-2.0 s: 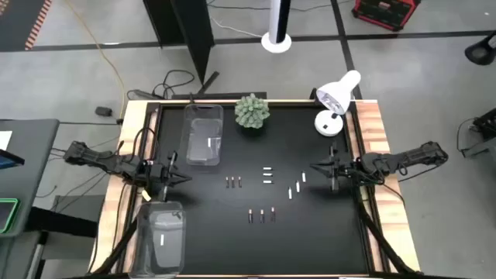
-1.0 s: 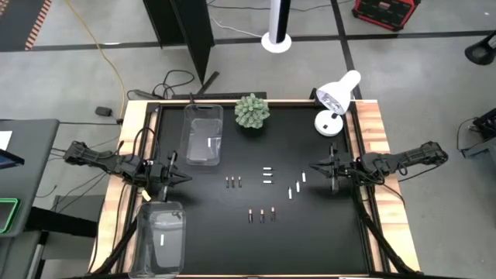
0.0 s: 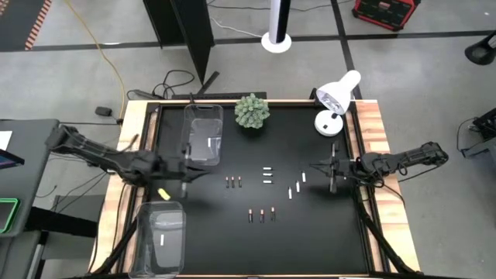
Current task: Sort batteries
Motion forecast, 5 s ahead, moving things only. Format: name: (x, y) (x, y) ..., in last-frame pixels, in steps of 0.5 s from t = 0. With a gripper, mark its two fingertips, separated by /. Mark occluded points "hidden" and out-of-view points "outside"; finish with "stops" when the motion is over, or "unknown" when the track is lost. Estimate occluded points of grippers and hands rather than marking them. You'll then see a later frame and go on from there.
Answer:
left gripper: (210, 173)/(210, 170) (233, 191)/(235, 180) (225, 203)/(233, 189) (223, 202)/(233, 190) (224, 198)/(235, 188) (224, 196)/(235, 187) (224, 194)/(234, 187) (224, 194)/(234, 186) stops
right gripper: (308, 164)/(308, 165) (318, 149)/(318, 151) (323, 135)/(321, 137) (324, 131)/(323, 133) stops

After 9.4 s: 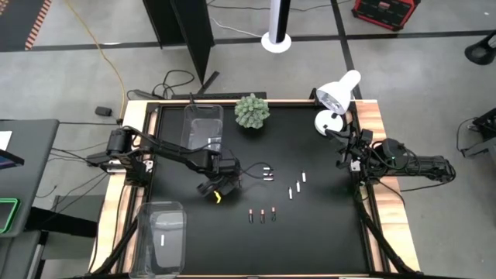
left gripper: (226, 184)/(229, 182) (227, 178)/(230, 175) (228, 171)/(231, 168) (220, 159)/(223, 157) (204, 147)/(207, 146) (198, 145)/(202, 145) (200, 147)/(205, 147) (206, 153)/(211, 152) (211, 159)/(217, 156) (222, 181)/(229, 177) (228, 187)/(235, 182)

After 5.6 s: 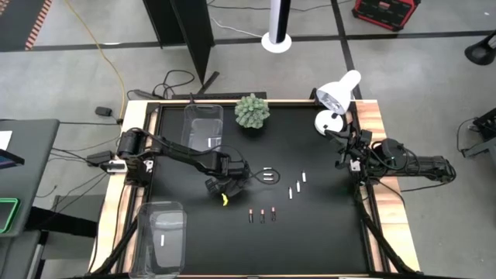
left gripper: (229, 185)/(236, 181) (230, 185)/(236, 181) (231, 184)/(235, 181) (233, 183)/(236, 181) (235, 183)/(238, 180) (237, 184)/(240, 182) (234, 187)/(237, 185) (218, 163)/(222, 161) (202, 150)/(205, 150) (195, 145)/(199, 145) (193, 144)/(200, 145)

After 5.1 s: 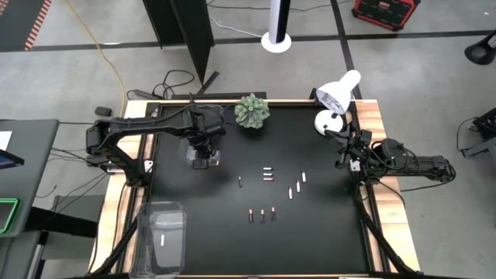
left gripper: (193, 144)/(201, 145) (212, 168)/(219, 166) (229, 188)/(236, 184) (235, 192)/(242, 187) (235, 189)/(242, 185) (235, 187)/(242, 183) (236, 185)/(243, 181) (238, 184)/(242, 181) (237, 180)/(240, 177) stops

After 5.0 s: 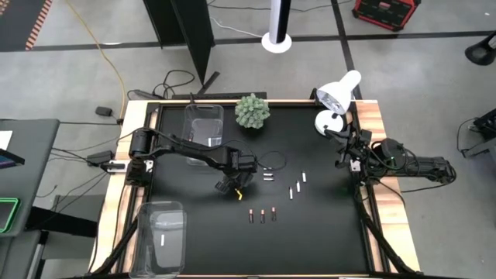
left gripper: (236, 177)/(239, 174) (241, 180)/(244, 177) (251, 188)/(254, 185) (235, 175)/(238, 173) (218, 163)/(221, 161) (201, 150)/(205, 150) (196, 150)/(200, 150) (195, 149)/(202, 149) (201, 152)/(209, 152) (216, 176)/(224, 175) (223, 203)/(230, 198)

